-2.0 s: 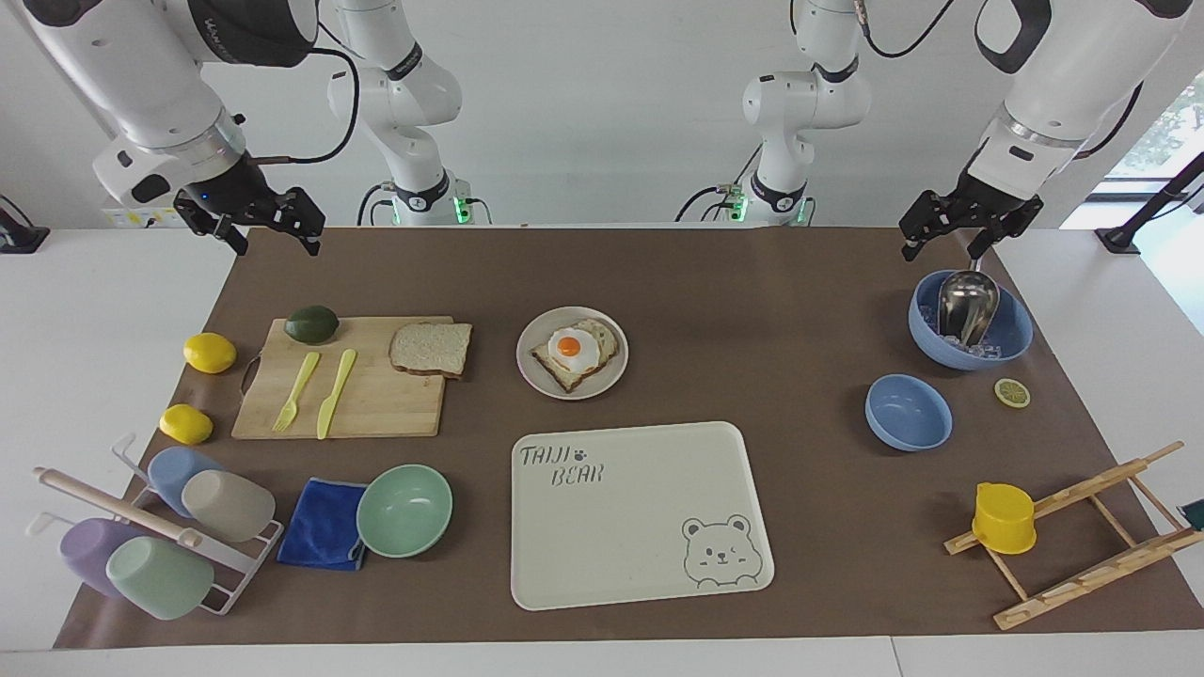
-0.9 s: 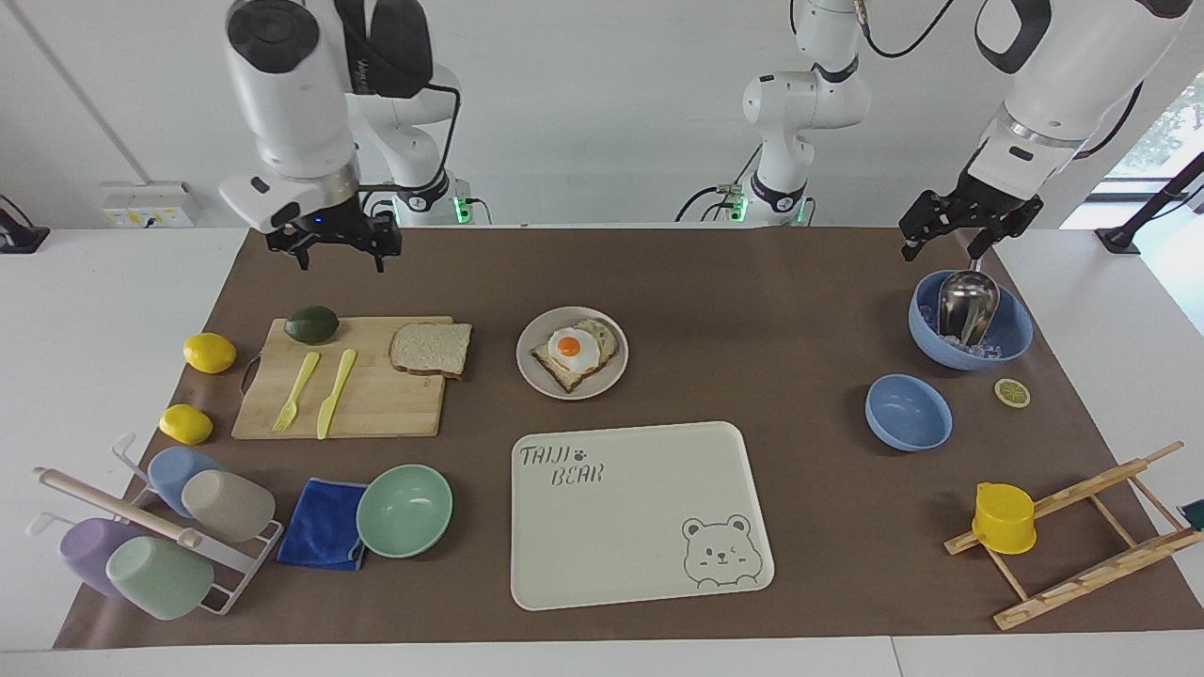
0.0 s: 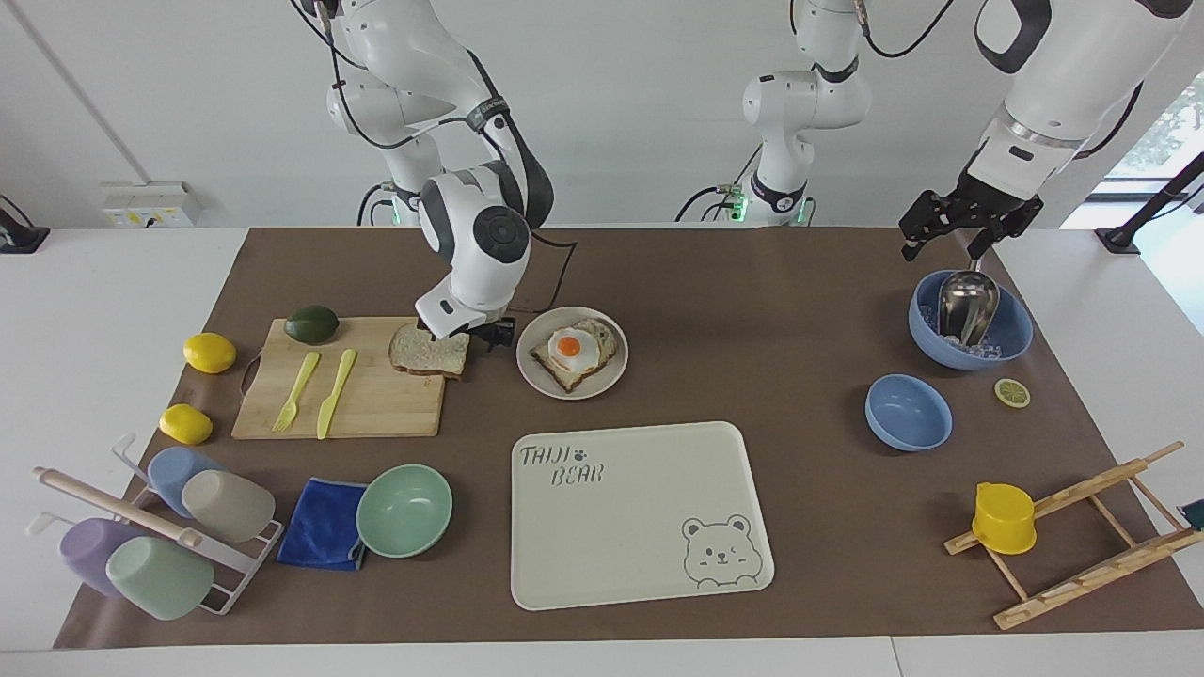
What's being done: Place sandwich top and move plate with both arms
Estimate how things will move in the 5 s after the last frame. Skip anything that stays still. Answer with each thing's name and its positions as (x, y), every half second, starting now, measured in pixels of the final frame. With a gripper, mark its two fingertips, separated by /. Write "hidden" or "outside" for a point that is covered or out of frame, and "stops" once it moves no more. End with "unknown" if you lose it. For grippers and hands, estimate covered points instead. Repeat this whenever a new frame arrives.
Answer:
plain bread slice: (429, 348) (429, 348) (429, 348) (427, 348) (422, 348) (476, 339) (523, 342) (547, 344) (554, 341) (560, 340) (568, 342)
robot's right gripper: (436, 337)/(486, 348) (434, 342)/(483, 351) (428, 342)/(476, 351) (432, 344)/(468, 351) (440, 345)/(446, 346) (481, 323)/(487, 324) (542, 325)/(547, 326) (558, 331)/(563, 332) (568, 329)/(573, 330) (576, 328)/(580, 329) (573, 331)/(597, 334)

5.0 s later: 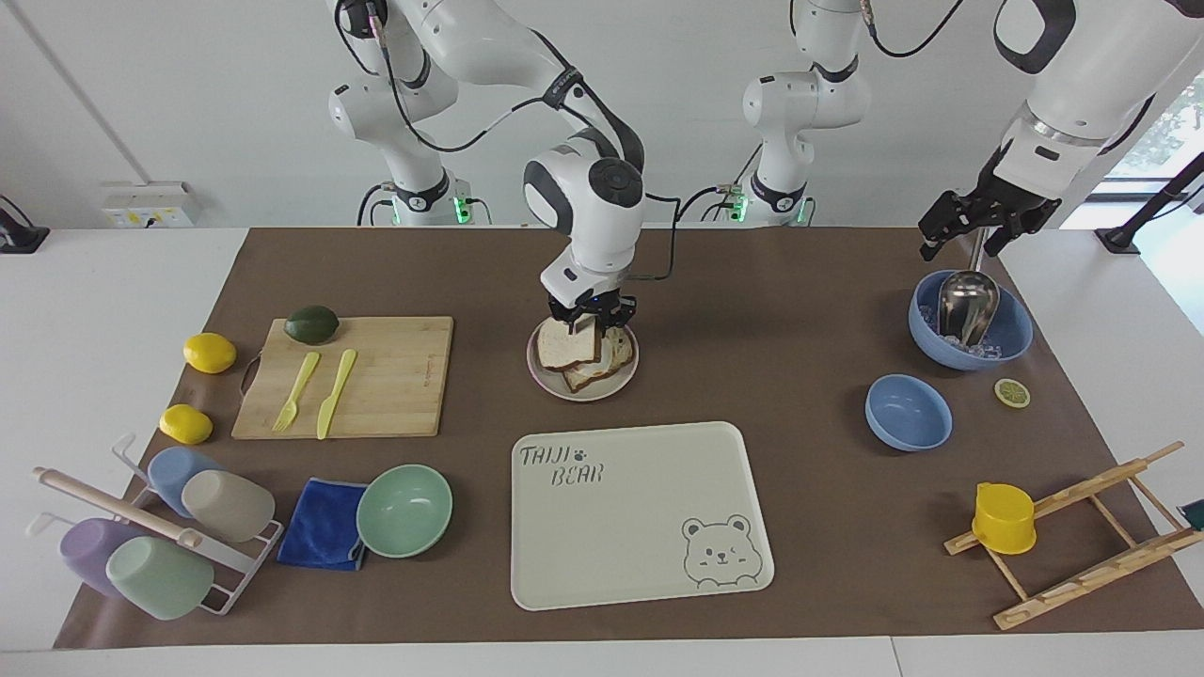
robot's left gripper: (931, 255)/(990, 251) (928, 255)/(987, 251) (906, 266)/(963, 265) (816, 290)/(868, 296) (709, 318)/(757, 325) (654, 335)/(698, 341) (638, 346)/(676, 351) (629, 350)/(656, 354) (627, 353)/(650, 355) stops
robot's right gripper: (573, 331)/(599, 334) (581, 334)/(626, 340) (503, 325)/(559, 328) (377, 293)/(437, 296) (309, 266)/(371, 268) (309, 271)/(371, 273) (261, 268)/(324, 270) (254, 264)/(318, 265) (254, 264)/(318, 265) (260, 265)/(325, 264) (264, 267)/(330, 263)

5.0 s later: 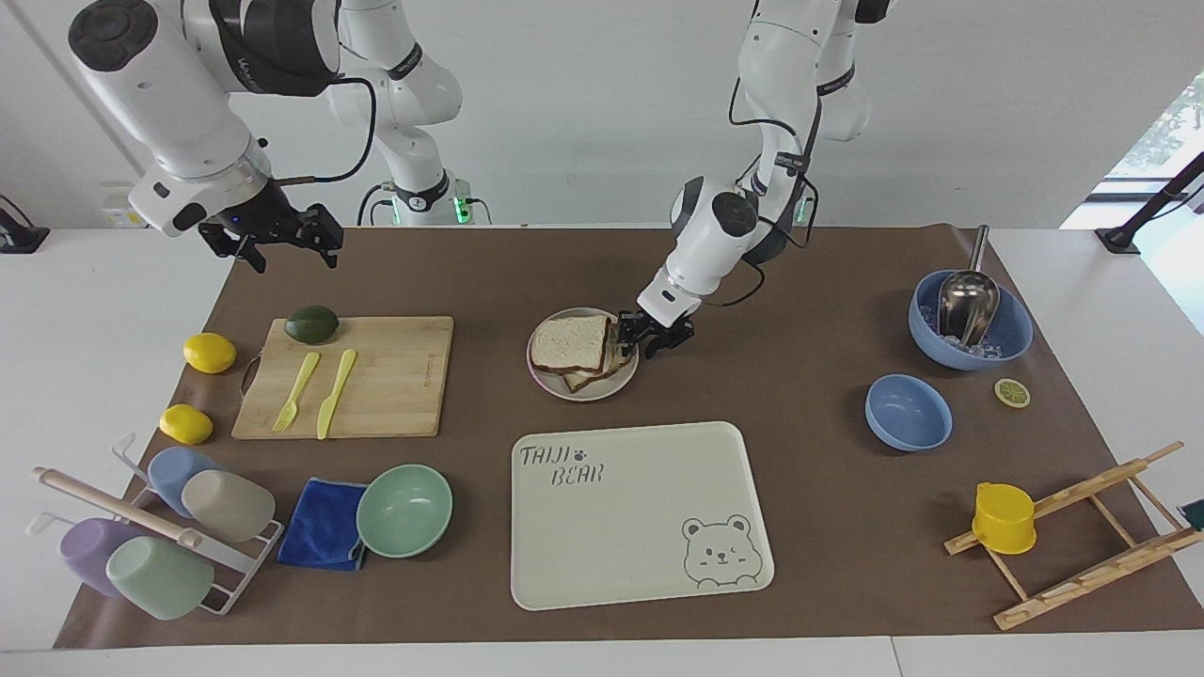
plain bread slice: (570, 344) (568, 344) (570, 349) (601, 379) (620, 434) (621, 479) (614, 489) stops
round beige plate: (583, 354) (581, 355) (583, 358) (617, 384) (637, 437) (638, 482) (631, 493) stops
bread slice with fried egg: (587, 354) (587, 355) (589, 359) (624, 386) (645, 439) (644, 483) (636, 493) stops
robot's left gripper: (623, 353)/(644, 356) (628, 355)/(632, 356) (630, 356)/(632, 356) (674, 368)/(677, 368) (701, 422)/(703, 422) (701, 474)/(704, 474) (686, 481)/(688, 481) (675, 481)/(695, 480) (689, 472)/(731, 470) (812, 429)/(859, 424) (898, 337)/(952, 330)

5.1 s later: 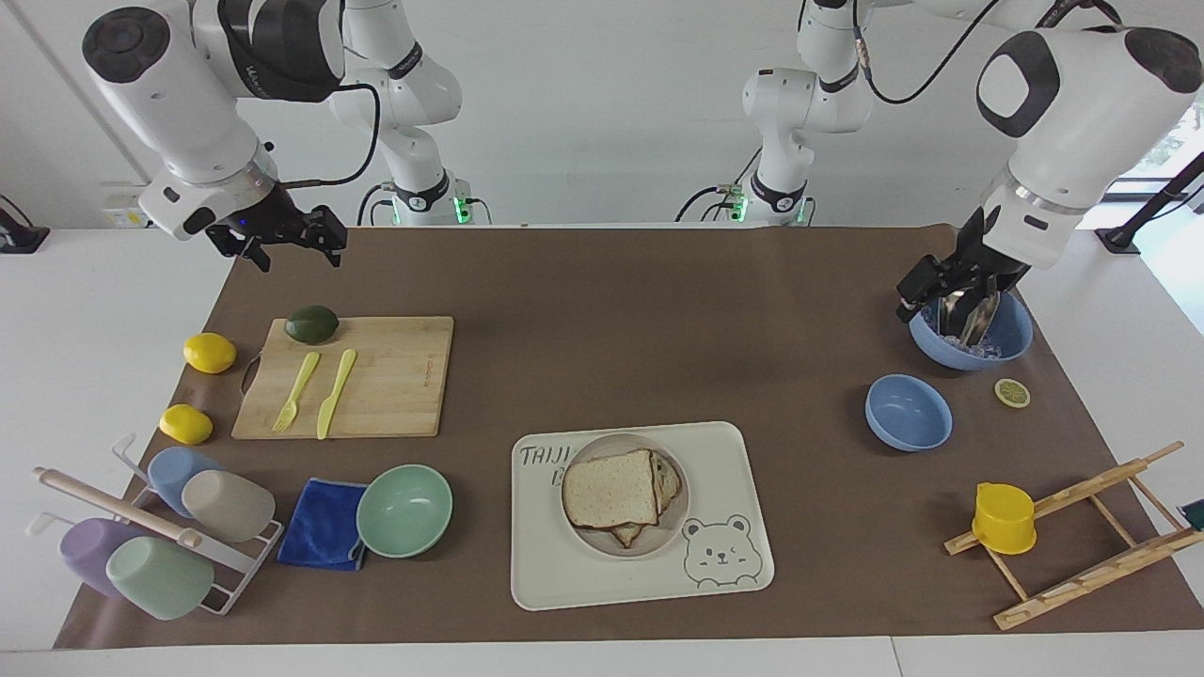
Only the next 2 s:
robot's left gripper: (908, 315)/(962, 308) (919, 236)/(978, 232) (895, 250)/(955, 249) (908, 249)/(972, 245) (908, 255)/(971, 252)

